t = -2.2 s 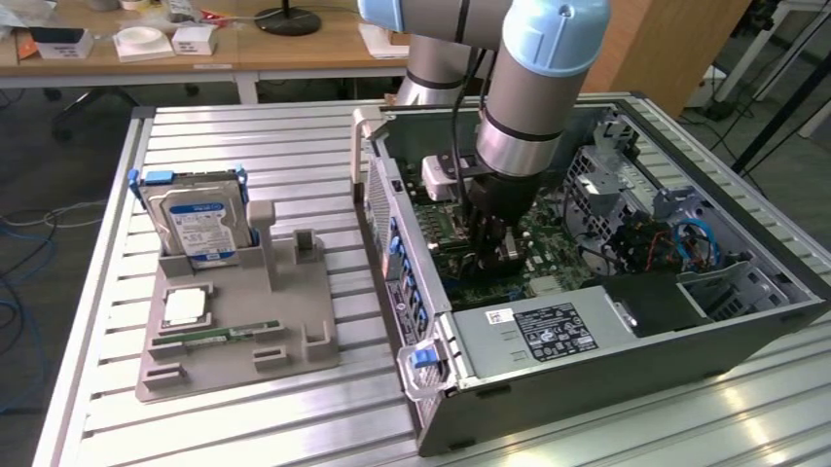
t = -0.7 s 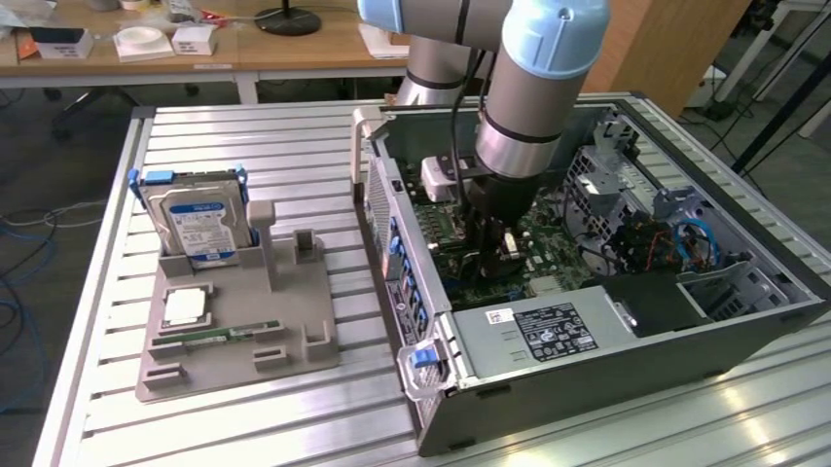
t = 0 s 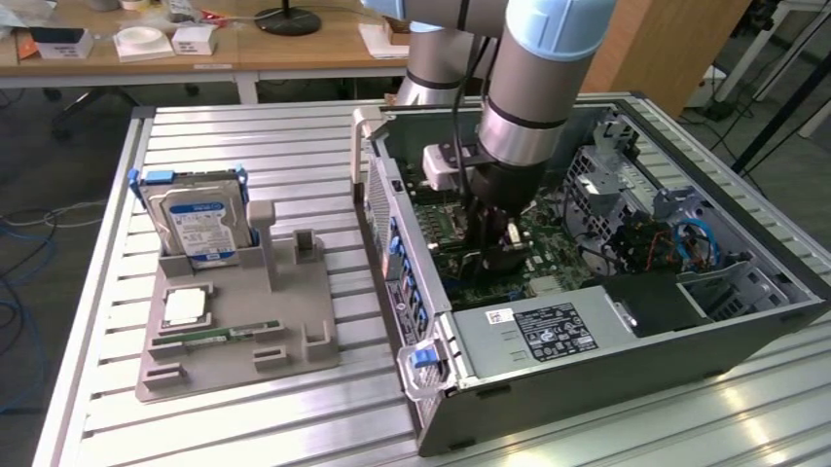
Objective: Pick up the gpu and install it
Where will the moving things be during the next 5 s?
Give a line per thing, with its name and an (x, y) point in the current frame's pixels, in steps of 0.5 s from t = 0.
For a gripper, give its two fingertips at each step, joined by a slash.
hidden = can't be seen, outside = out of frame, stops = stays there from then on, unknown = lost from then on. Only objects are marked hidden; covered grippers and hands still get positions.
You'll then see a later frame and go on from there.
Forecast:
gripper: (470, 248)/(481, 273) (472, 240)/(484, 266) (474, 242)/(482, 260) (475, 243)/(482, 259) (477, 248)/(479, 254) (478, 251)/(478, 251) (478, 251)/(478, 251) (478, 251)/(478, 251) (478, 250)/(478, 250) (479, 247)/(479, 247) (481, 243)/(481, 243)

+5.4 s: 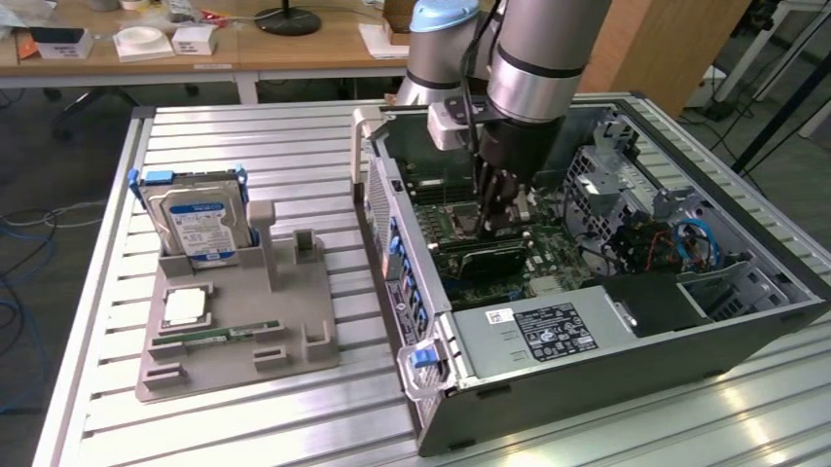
gripper: (482, 238)/(482, 238) (479, 236)/(479, 237) (466, 238)/(466, 239) (448, 241)/(448, 241) (440, 242)/(440, 242) (438, 245)/(438, 246) (434, 245)/(434, 246) (429, 244)/(429, 244) (425, 242)/(425, 242) stops

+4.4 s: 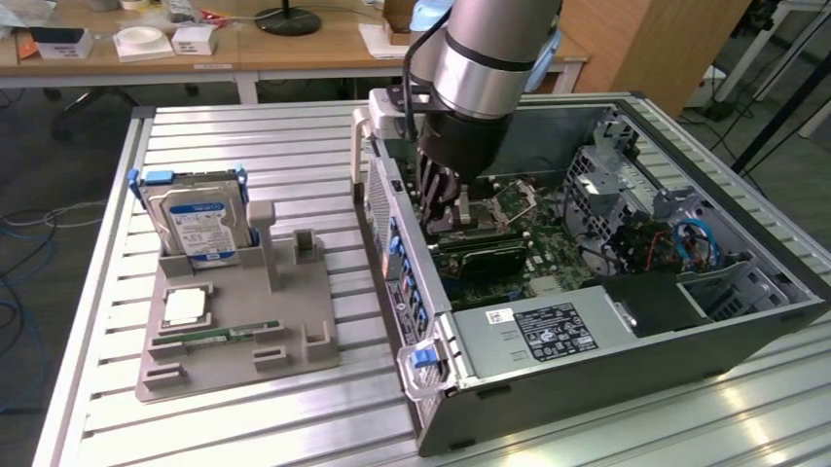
gripper: (425, 242)/(425, 242) (423, 242)/(423, 242) (422, 243)/(422, 243) (421, 245)/(422, 245) (421, 245)/(422, 245) (422, 241)/(422, 242) (428, 238)/(428, 238) (440, 236)/(440, 236) (455, 233)/(455, 234) (470, 231)/(471, 231) (485, 229)/(485, 229)

